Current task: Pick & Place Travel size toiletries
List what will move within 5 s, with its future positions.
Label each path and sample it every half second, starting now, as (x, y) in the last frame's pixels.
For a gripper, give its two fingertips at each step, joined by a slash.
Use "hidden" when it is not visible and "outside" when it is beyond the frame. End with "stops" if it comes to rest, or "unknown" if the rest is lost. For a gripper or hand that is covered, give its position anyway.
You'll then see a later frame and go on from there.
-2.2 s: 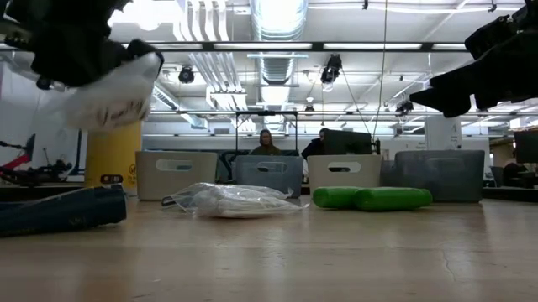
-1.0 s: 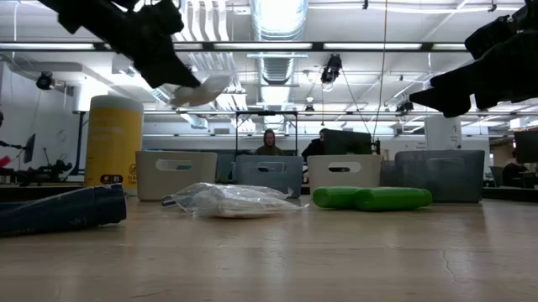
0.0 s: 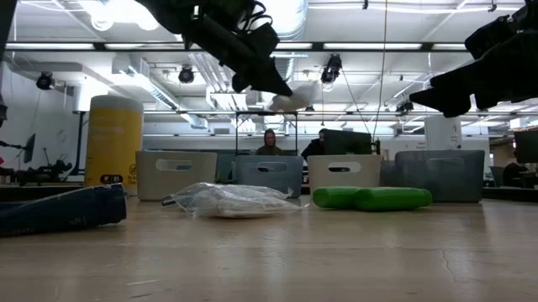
white plastic packet: (294, 98) (291, 89) (285, 85) (284, 85) (282, 87) (282, 75) (282, 73) (284, 69) (291, 70) (321, 86) (344, 115)
robot's left gripper: (291, 93)/(291, 93) (287, 82)/(287, 82) (281, 80)/(282, 79) (281, 80)/(282, 79) (280, 81)/(280, 81) (276, 71)/(277, 70) (279, 64)/(280, 63) (280, 63)/(280, 62) (279, 64)/(280, 63) (274, 67)/(278, 61) (274, 67)/(278, 61)
robot's right gripper: (431, 84)/(410, 98) (430, 82)/(411, 96) outside/(428, 7) (403, 34)/(402, 70) (329, 33)/(339, 59) (292, 55)/(309, 75) (286, 54)/(298, 74) (288, 61)/(292, 70) (294, 69)/(295, 72) (325, 91)/(327, 92) (348, 109)/(350, 109)

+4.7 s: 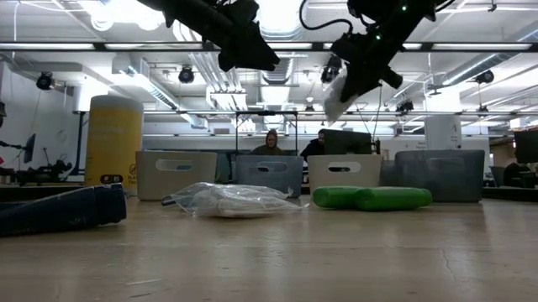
white plastic packet: (339, 95) (347, 128) (343, 149) (346, 164) (345, 174) stops
robot's left gripper: (274, 67)/(278, 61) (274, 67)/(279, 60) (274, 67)/(278, 60) (274, 67)/(278, 60) (274, 67)/(278, 60) (274, 67)/(278, 60) (274, 68)/(278, 60) (274, 69)/(278, 61) (289, 30)/(292, 22) outside outside
robot's right gripper: (343, 100)/(345, 100) (353, 132)/(355, 132) (349, 154)/(352, 154) (344, 144)/(356, 146) (347, 91)/(361, 99) (377, 54)/(390, 68) (386, 23)/(382, 44) (397, 31)/(389, 49) stops

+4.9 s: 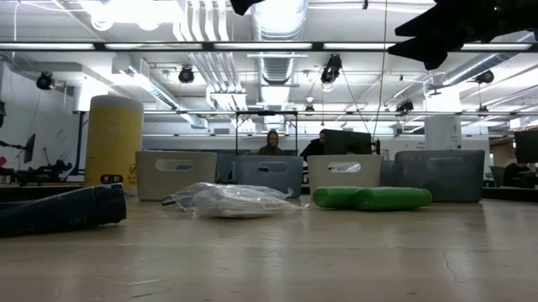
dark blue tube: (59, 211) (59, 211) (59, 211) (59, 211) (59, 211) (61, 210) (63, 209) (66, 209) (72, 194) (115, 150) (208, 91)
robot's left gripper: outside (267, 30)/(268, 20) (208, 73)/(205, 67) (128, 83)/(118, 74) (103, 116)/(82, 100) (110, 156)/(61, 135) (91, 206)/(29, 195) (112, 222)/(67, 227) (93, 225)/(78, 229) (153, 135)/(141, 132) (235, 97)/(234, 92)

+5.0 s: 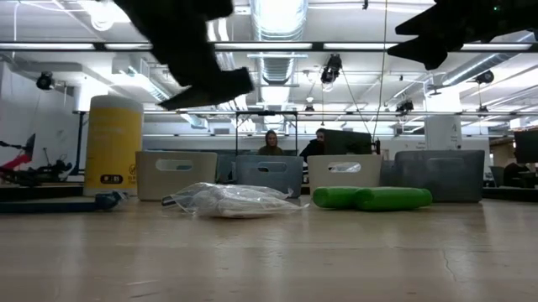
dark blue tube: (208, 91) (313, 112) (364, 152) (367, 163) (371, 174) (376, 182) (380, 190) (383, 195) stops
green bottle: (348, 197) (348, 197) (348, 197) (348, 197) (348, 197) (348, 197) (348, 197) (348, 197) (350, 196) (350, 196) (347, 163)
robot's left gripper: (235, 97)/(234, 92) (325, 117)/(329, 115) (379, 148)/(382, 151) (387, 163)/(390, 165) (382, 167)/(387, 172) (361, 144)/(369, 146) (340, 145)/(354, 138) (332, 181)/(344, 178) (336, 200)/(348, 199) (333, 199)/(342, 202) (337, 173)/(345, 174)

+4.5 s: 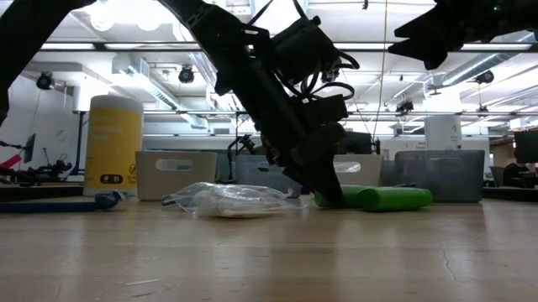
green bottle: (350, 196) (347, 163) (344, 130) (340, 96) (315, 108) (283, 127) (266, 147) (266, 159) (267, 171) (267, 183) (267, 185)
robot's left gripper: (333, 199)/(342, 202) (337, 173)/(345, 174) (330, 114)/(339, 110) (322, 101)/(331, 97) (299, 110)/(307, 108) (268, 126)/(273, 127) (253, 149)/(257, 151) (254, 166)/(257, 168) (259, 169)/(261, 171) (257, 168)/(262, 172) (267, 144)/(272, 146)

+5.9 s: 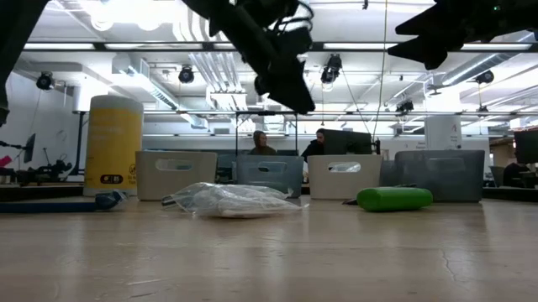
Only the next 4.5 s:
green bottle: (394, 199) (394, 199) (394, 199) (394, 199) (394, 199) (396, 199) (398, 199) (396, 193) (367, 154) (309, 78)
robot's left gripper: (306, 111)/(313, 107) (329, 87)/(340, 77) (361, 100)/(379, 87) (391, 136)/(420, 125) (381, 180)/(417, 176) (367, 196)/(402, 195) (377, 205)/(400, 214) (379, 206)/(390, 209) (355, 155)/(364, 154) (300, 70)/(307, 64)

